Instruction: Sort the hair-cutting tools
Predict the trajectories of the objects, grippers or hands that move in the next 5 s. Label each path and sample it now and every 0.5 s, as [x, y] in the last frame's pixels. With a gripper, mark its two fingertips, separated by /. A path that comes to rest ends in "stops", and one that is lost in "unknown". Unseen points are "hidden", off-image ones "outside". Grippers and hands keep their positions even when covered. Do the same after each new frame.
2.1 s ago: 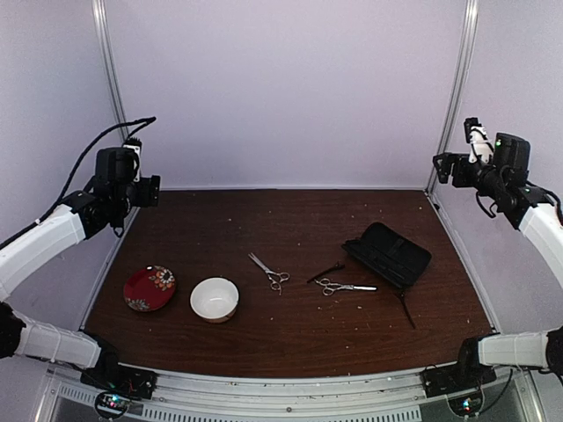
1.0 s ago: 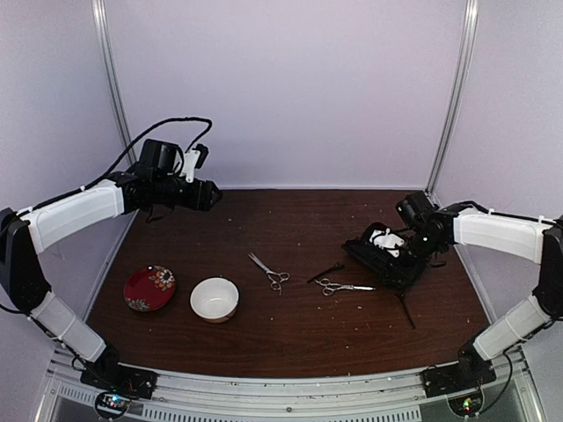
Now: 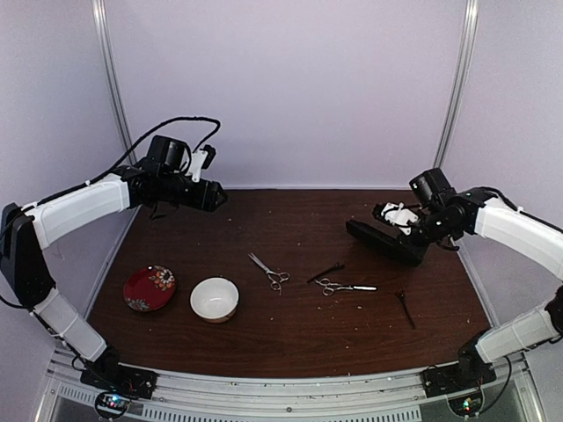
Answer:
black zip case: [386, 242] [364, 271] [340, 319] [330, 340] stops
silver thinning shears: [344, 287] [344, 287] [344, 289] [343, 291] [343, 291] [343, 291] [343, 291] [342, 290] [334, 285] [313, 277] [310, 277]
robot's left gripper: [207, 194]/[227, 199] [202, 195]/[223, 202] [203, 195]/[223, 203] [216, 200]/[233, 208] [262, 246]/[272, 262] [262, 271]/[272, 287] [260, 263]/[274, 276] [253, 256]/[269, 270] [248, 255]/[264, 269] [237, 253]/[254, 269] [259, 249]/[273, 267]
robot's right gripper: [396, 246]/[396, 246] [375, 294]/[375, 294] [357, 333]/[357, 333] [351, 357]/[344, 342] [369, 282]/[370, 270] [369, 286]/[372, 273] [356, 285]/[359, 269] [354, 296]/[356, 280] [344, 285]/[344, 278] [309, 278]/[309, 272] [345, 257]/[347, 244]

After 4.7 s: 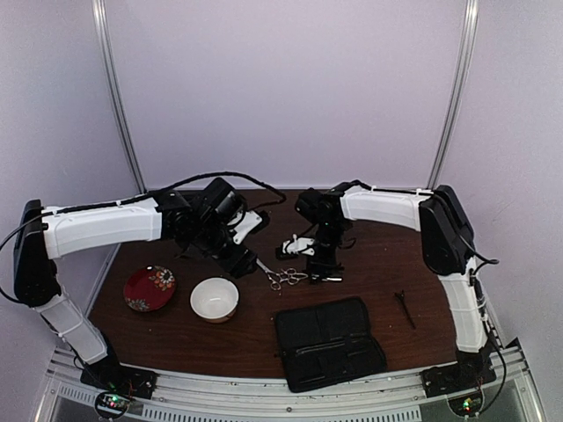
silver thinning shears: [310, 277] [310, 277] [310, 277] [310, 277] [310, 276] [311, 276] [311, 277] [310, 278] [309, 278] [306, 264] [300, 280]
robot's left gripper: [238, 253]/[255, 270] [273, 255]/[281, 265] [288, 272]/[291, 278] [296, 282]/[298, 287] [291, 283]/[293, 289] [291, 277]/[295, 289] [292, 274]/[296, 287] [293, 279]/[295, 286] [291, 283]/[291, 284] [290, 252]/[291, 254] [272, 297]/[273, 298]
robot's right gripper: [314, 282]/[314, 269] [358, 258]/[361, 246] [359, 256]/[363, 243] [357, 259]/[360, 247] [356, 261]/[360, 249] [356, 262]/[360, 250] [356, 263]/[359, 252] [355, 267]/[358, 255] [355, 270]/[358, 259] [360, 265]/[364, 254] [358, 276]/[361, 265]

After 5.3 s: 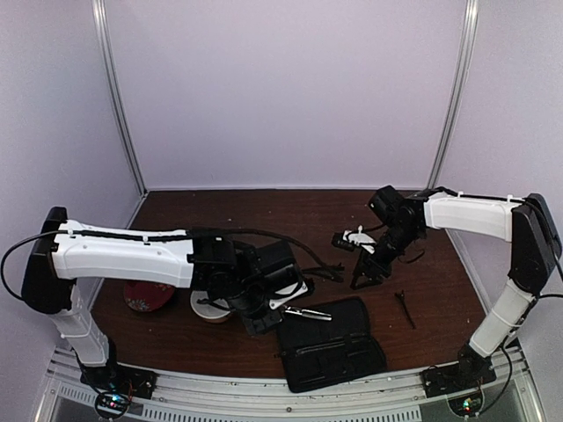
silver thinning shears: [296, 311] [299, 311] [294, 314] [291, 314] hidden hidden hidden [322, 304] [326, 305] [325, 312] [324, 312]
robot's left gripper: [270, 318]/[271, 319] [274, 318]/[274, 320] [269, 321]/[269, 323] [267, 321]/[268, 322] [266, 318]/[266, 319] [264, 318]/[265, 319] [279, 322]/[279, 322] [298, 314]/[298, 315] [308, 314]/[309, 315] [295, 301]/[309, 312] [286, 313]/[292, 318]
robot's right gripper: [353, 287]/[355, 275] [359, 293]/[360, 280] [356, 301]/[357, 285] [354, 304]/[354, 294] [355, 296]/[355, 295] [356, 294]/[357, 293] stops

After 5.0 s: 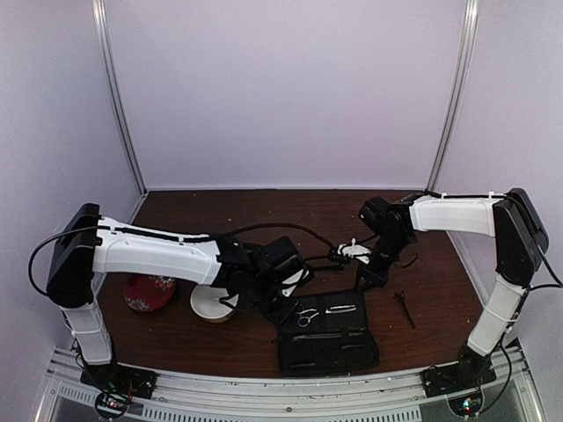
robot's left gripper: [287, 315]/[292, 319] [293, 326]/[298, 329] [304, 323]/[306, 324] [303, 315]/[309, 318] [275, 274]/[289, 283] [260, 265]/[275, 270] [258, 273]/[275, 277] [278, 282]/[293, 284] [287, 275]/[302, 280] [237, 211]/[257, 219] [216, 196]/[238, 204]
robot's right gripper: [356, 291]/[356, 291] [356, 290]/[356, 290] [355, 292]/[355, 291] [356, 291]/[356, 290] [358, 277]/[360, 269] [361, 270]/[363, 262] [362, 269]/[364, 260] [362, 269]/[364, 260] [362, 270]/[364, 261] [335, 250]/[337, 240] [302, 276]/[304, 269]

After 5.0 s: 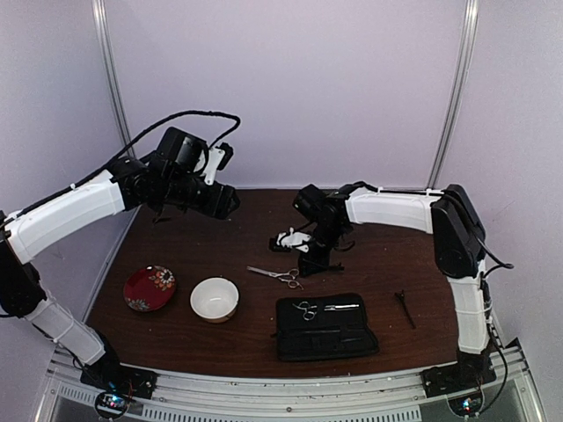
silver pointed scissors: [276, 276] [276, 276] [276, 275] [278, 276] [288, 283] [294, 288] [294, 288] [294, 288] [294, 288] [294, 282] [311, 276]
robot's right gripper: [302, 276]/[304, 269] [294, 277]/[296, 272] [292, 281]/[294, 274] [293, 283]/[294, 277] [306, 281]/[307, 276] [320, 273]/[321, 269] [298, 269]/[299, 263] [303, 275]/[303, 268] [309, 280]/[309, 273] [310, 278]/[310, 277] [321, 246]/[321, 245]

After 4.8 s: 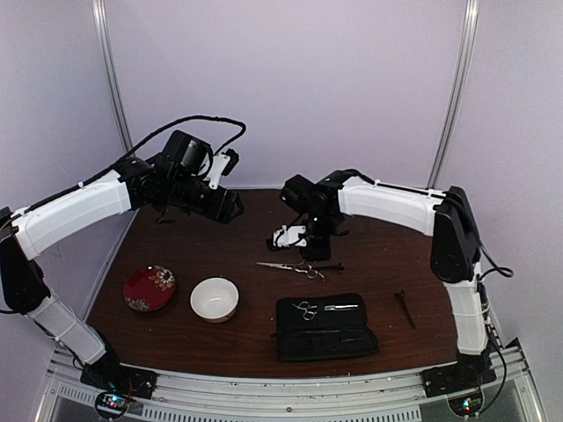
silver pointed scissors: [293, 268] [350, 293] [380, 312] [373, 308] [370, 310] [365, 314] [360, 317] [356, 318] [363, 317] [360, 317] [358, 318]
robot's left gripper: [222, 202]/[242, 210] [224, 206]/[242, 214] [257, 272]/[260, 274] [262, 304]/[262, 304] [262, 311]/[262, 312] [266, 312]/[266, 313] [266, 314]/[267, 315] [266, 316]/[266, 317] [267, 318]/[268, 319] [268, 320]/[269, 320] [270, 324]/[271, 324]
robot's right gripper: [311, 258]/[311, 257] [367, 280]/[367, 279] [395, 296]/[394, 296] [388, 293]/[388, 292] [385, 297]/[384, 296] [380, 300]/[380, 299] [378, 302]/[378, 301] [369, 301]/[369, 301] [377, 299]/[377, 298] [374, 301]/[374, 300] [371, 302]/[370, 301]

